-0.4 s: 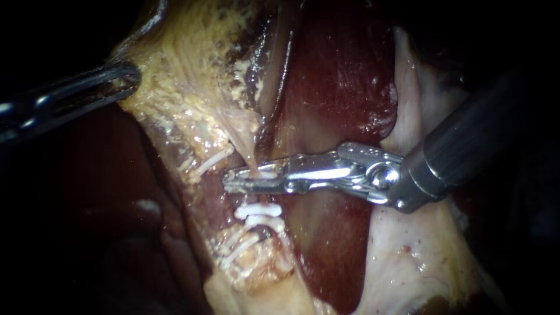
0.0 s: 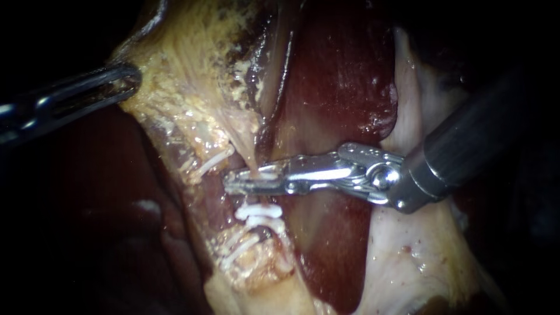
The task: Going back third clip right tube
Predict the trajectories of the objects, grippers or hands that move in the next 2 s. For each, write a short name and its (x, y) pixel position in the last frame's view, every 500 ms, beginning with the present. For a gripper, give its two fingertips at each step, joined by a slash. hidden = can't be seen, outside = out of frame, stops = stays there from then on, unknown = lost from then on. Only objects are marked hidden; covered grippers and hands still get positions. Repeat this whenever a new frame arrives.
white surgical clip: (253, 179) (256, 179) (248, 178) (256, 178) (265, 178)
left gripper: (140, 74)/(137, 86) (140, 74)/(137, 86) (138, 74)/(136, 86) (160, 83)/(157, 94) (181, 91)/(179, 102)
right gripper: (227, 177)/(226, 187) (260, 169)/(261, 212) (282, 171)/(281, 214) (301, 158)/(304, 209) (321, 145)/(326, 203)

